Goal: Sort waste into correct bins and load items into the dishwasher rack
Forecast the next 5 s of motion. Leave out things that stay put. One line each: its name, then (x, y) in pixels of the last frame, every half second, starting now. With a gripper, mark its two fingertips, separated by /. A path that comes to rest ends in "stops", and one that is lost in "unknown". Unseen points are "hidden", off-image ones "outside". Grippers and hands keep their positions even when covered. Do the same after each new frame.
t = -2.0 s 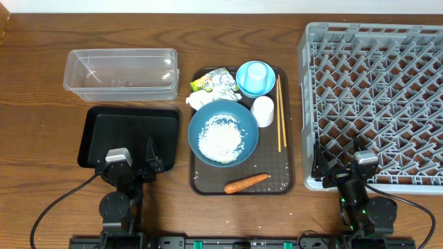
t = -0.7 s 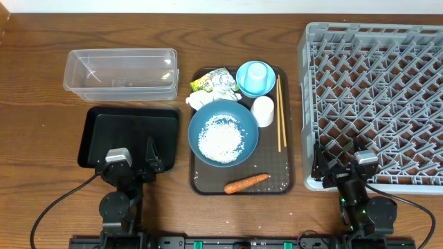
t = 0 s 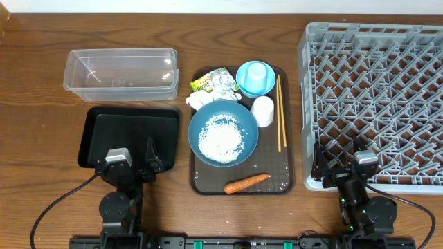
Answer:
robot's left gripper: (113, 145)/(149, 139) (120, 144)/(155, 139) (167, 143)/(188, 152) (162, 150)/(190, 150) (154, 140)/(191, 142) (180, 137)/(216, 141) (207, 131)/(242, 137) (228, 138)/(260, 144) (230, 138)/(261, 147) (234, 140)/(262, 148) (239, 143)/(259, 150)

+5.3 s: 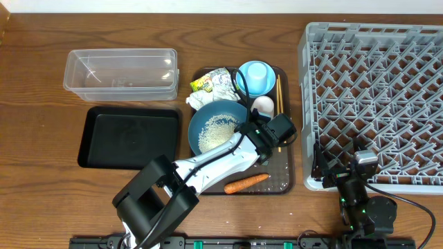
large blue plate: (223, 133) (217, 137) (212, 140) (208, 139) (164, 124) (138, 114) (140, 111) (142, 111) (144, 111) (140, 112) (137, 113)
white rice: (221, 140) (216, 143) (211, 145) (210, 144) (167, 140) (142, 135) (143, 130) (143, 133) (142, 135) (140, 141) (139, 145)
robot's left gripper: (238, 145)/(256, 150) (236, 151)/(249, 155) (243, 153)/(245, 153) (241, 147)/(242, 147) (202, 111)/(203, 111) (153, 92)/(154, 91) (166, 89)/(167, 89) (158, 83)/(159, 83) (140, 83)/(140, 82) (126, 82)/(126, 82) (122, 88)/(122, 87)

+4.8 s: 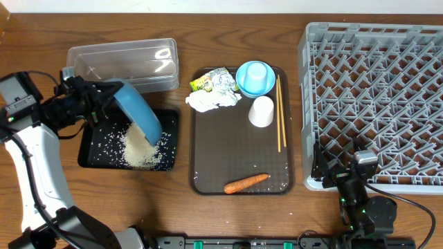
large blue plate: (137, 112) (137, 115) (141, 120) (161, 135) (181, 149) (189, 141) (202, 138) (217, 141) (221, 143) (224, 145) (225, 144)
robot's left gripper: (122, 86)/(121, 85) (123, 87)/(123, 86) (128, 99)/(128, 99) (174, 123)/(174, 123) (211, 144)/(212, 144) (219, 141)/(219, 141) (239, 135)/(240, 135) (248, 141)/(249, 141) (252, 142)/(257, 142) (239, 148)/(255, 149) (207, 174)/(237, 171)

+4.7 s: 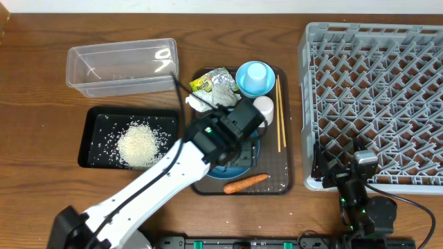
large blue plate: (225, 145) (226, 144) (225, 144) (225, 143) (226, 139) (227, 134) stops
robot's left gripper: (221, 157)/(248, 157) (205, 185)/(234, 180) (202, 183)/(213, 180) (208, 183)/(210, 182) (213, 177)/(214, 177) (215, 169)/(217, 168) (222, 178)/(226, 176) (228, 186)/(246, 192) (241, 179)/(255, 191) (239, 179)/(252, 196) (241, 177)/(252, 195)

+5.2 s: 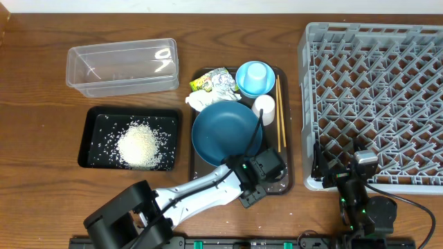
orange carrot: hidden hidden hidden hidden hidden hidden (144, 109) (132, 125) (139, 137) (142, 140) (142, 140)
robot's left gripper: (241, 178)/(252, 195) (244, 175)/(253, 189) (245, 178)/(250, 187) (244, 180)/(248, 186) (246, 182)/(250, 187) (204, 126)/(210, 129) (128, 105)/(134, 103) (125, 124)/(129, 119) (131, 139)/(135, 133) (129, 141)/(137, 132) (137, 139)/(145, 128)

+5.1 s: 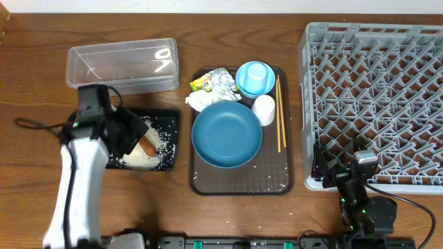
robot's left gripper: (135, 138)/(144, 127) (90, 152)/(114, 125) stops
robot's right gripper: (316, 144)/(351, 139) (316, 144)/(351, 139) (315, 144)/(351, 139) (293, 162)/(303, 157) (307, 158)/(305, 154) (321, 124)/(344, 135) (271, 122)/(310, 120) (242, 100)/(277, 97) (250, 104)/(282, 102) (254, 105)/(276, 104) (263, 97)/(281, 97)

